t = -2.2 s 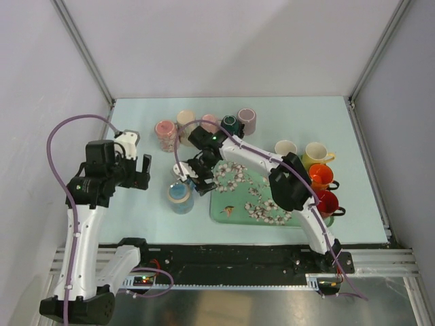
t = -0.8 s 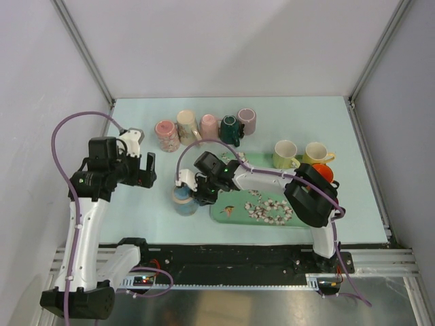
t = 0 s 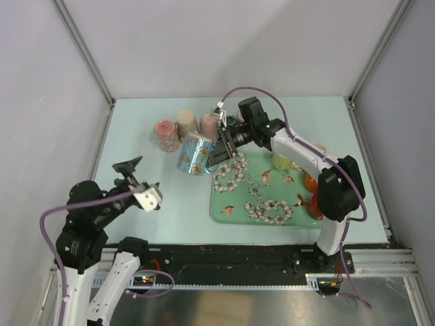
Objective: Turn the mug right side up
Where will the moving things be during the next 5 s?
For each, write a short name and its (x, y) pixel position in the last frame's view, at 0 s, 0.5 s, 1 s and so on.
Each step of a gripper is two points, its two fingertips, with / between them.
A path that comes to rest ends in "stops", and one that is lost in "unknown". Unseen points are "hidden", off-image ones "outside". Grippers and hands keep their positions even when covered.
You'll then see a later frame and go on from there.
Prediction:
blue butterfly mug: (196, 154) (198, 152) (202, 151) (199, 157) (191, 181) (198, 191) (208, 192) (228, 188) (258, 174) (273, 173) (276, 173)
robot's left gripper: (143, 156)/(159, 180) (175, 144)/(182, 168) (197, 147)/(199, 153) (191, 147)/(191, 148) (187, 176)/(187, 177) (197, 180)/(198, 181) (202, 177)/(203, 179) (191, 154)/(207, 171) (187, 152)/(204, 168) stops
robot's right gripper: (206, 166)/(207, 165) (209, 160)/(209, 161) (211, 160)/(211, 161) (220, 150)/(221, 150) (238, 180)/(240, 161) (229, 198)/(228, 179) (220, 187)/(220, 184) (248, 189)/(248, 185) (273, 180)/(275, 177) (285, 179)/(287, 176) (288, 178)/(290, 175)

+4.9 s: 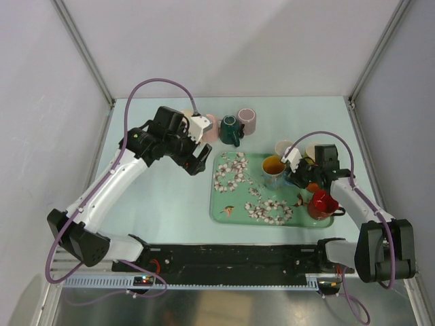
blue butterfly mug: (275, 173) (280, 173) (286, 175) stops
pink patterned mug: (167, 136) (167, 136) (167, 136) (167, 136) (167, 136) (167, 136) (167, 136) (166, 136) (161, 141) (153, 145) (146, 146)
robot's left gripper: (188, 152)/(204, 168) (188, 152)/(205, 168) (188, 153)/(205, 168) (186, 145)/(204, 161) (186, 117)/(205, 128) (159, 111)/(180, 119) (161, 121)/(180, 128) (159, 125)/(174, 131) (157, 138)/(169, 144) (146, 144)/(166, 150) (136, 134)/(157, 137)
robot's right gripper: (288, 178)/(289, 175) (293, 179)/(294, 176) (295, 185)/(299, 176) (294, 175)/(307, 155) (283, 170)/(299, 154) (283, 173)/(299, 158) (284, 177)/(300, 163) (283, 178)/(299, 165) (282, 181)/(297, 168) stops

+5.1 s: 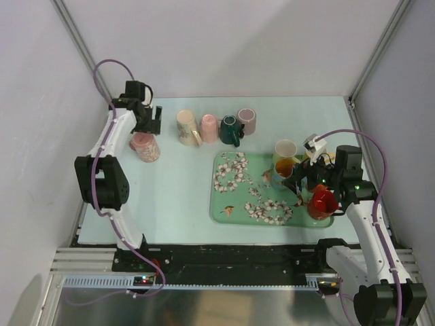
pink patterned mug: (145, 147) (150, 145) (155, 144) (159, 143) (161, 147) (165, 155) (165, 156) (165, 156) (166, 157) (168, 155) (169, 154)
robot's left gripper: (134, 133)/(155, 134) (132, 135)/(152, 132) (143, 133)/(161, 130) (140, 132)/(159, 129) (128, 134)/(147, 132) (133, 162)/(151, 158) (134, 170)/(154, 167) (143, 133)/(160, 129) (153, 161)/(167, 151) (170, 192)/(179, 174) (152, 135)/(159, 128)
robot's right gripper: (283, 181)/(298, 169) (284, 182)/(300, 171) (286, 182)/(302, 173) (287, 184)/(303, 175) (286, 184)/(302, 177) (286, 182)/(301, 175) (282, 183)/(297, 175) (279, 184)/(293, 176) (275, 183)/(289, 174) (257, 187)/(268, 174) (251, 186)/(261, 171)

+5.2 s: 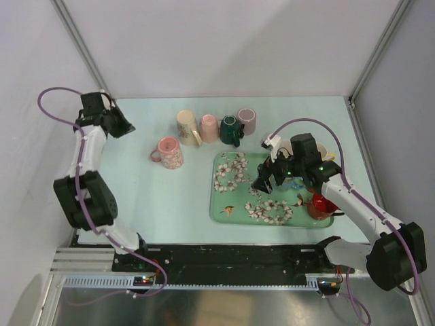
pink patterned mug: (169, 153) (170, 154) (175, 160) (180, 164) (186, 164) (189, 164) (189, 164) (189, 163) (198, 156) (202, 155) (204, 157)
robot's left gripper: (134, 129)/(134, 129) (141, 148)/(141, 148) (159, 161)/(159, 161) (184, 174)/(184, 174) (165, 171)/(180, 169) (134, 164)/(153, 157) (132, 167)/(150, 159) (132, 167)/(150, 159) (143, 153)/(164, 164) (180, 153)/(186, 177) (203, 155)/(204, 163)
robot's right gripper: (252, 185)/(262, 170) (252, 185)/(263, 170) (253, 185)/(263, 170) (249, 188)/(259, 172) (227, 186)/(239, 169) (192, 172)/(208, 160) (191, 176)/(203, 168) (197, 175)/(200, 173) (205, 174)/(207, 173) (213, 175)/(214, 175) (216, 175)/(216, 175)

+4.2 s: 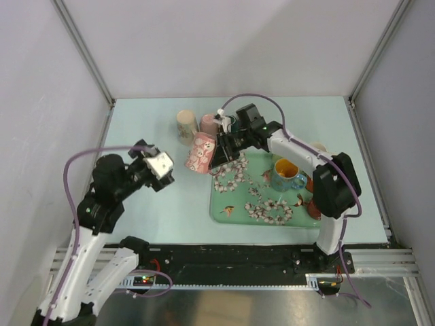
pink patterned mug: (201, 153) (203, 156) (205, 158) (207, 164) (208, 187) (214, 190) (230, 198) (252, 197) (273, 197) (282, 199) (286, 202)
robot's left gripper: (155, 146)/(172, 168) (189, 154)/(191, 176) (206, 152)/(206, 153) (199, 154)/(200, 156) (206, 177)/(206, 178) (209, 179)/(210, 180) (203, 164)/(215, 183) (194, 158)/(208, 175) (193, 161)/(208, 177) (197, 164)/(211, 180) (197, 164)/(211, 180)
robot's right gripper: (209, 168)/(211, 167) (214, 176)/(215, 176) (216, 174)/(217, 175) (234, 162)/(239, 151) (237, 190)/(238, 170) (226, 187)/(226, 183) (243, 196)/(243, 192) (268, 195)/(269, 191) (286, 201)/(288, 197) (294, 201)/(295, 197) (298, 205)/(300, 201)

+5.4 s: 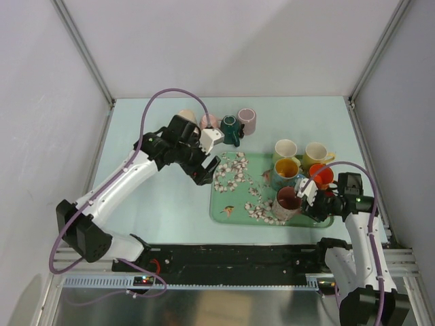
dark green mug: (230, 130) (230, 130) (230, 130) (230, 130) (229, 132) (223, 137) (214, 147) (206, 158) (201, 168) (196, 179) (199, 177)
robot's left gripper: (198, 164)/(212, 181) (202, 128)/(219, 144) (214, 115)/(232, 124) (222, 118)/(239, 126) (222, 122)/(235, 129) (207, 139)/(220, 145) (203, 149)/(214, 155) (186, 168)/(198, 175) (180, 179)/(192, 183) (183, 179)/(194, 180) (189, 178)/(191, 179)
robot's right gripper: (301, 212)/(303, 205) (299, 206)/(309, 188) (294, 197)/(309, 182) (291, 197)/(307, 183) (290, 193)/(307, 180) (287, 193)/(304, 180) (284, 192)/(299, 179) (279, 194)/(292, 178) (252, 205)/(255, 180) (213, 196)/(214, 174) (204, 184)/(207, 170)

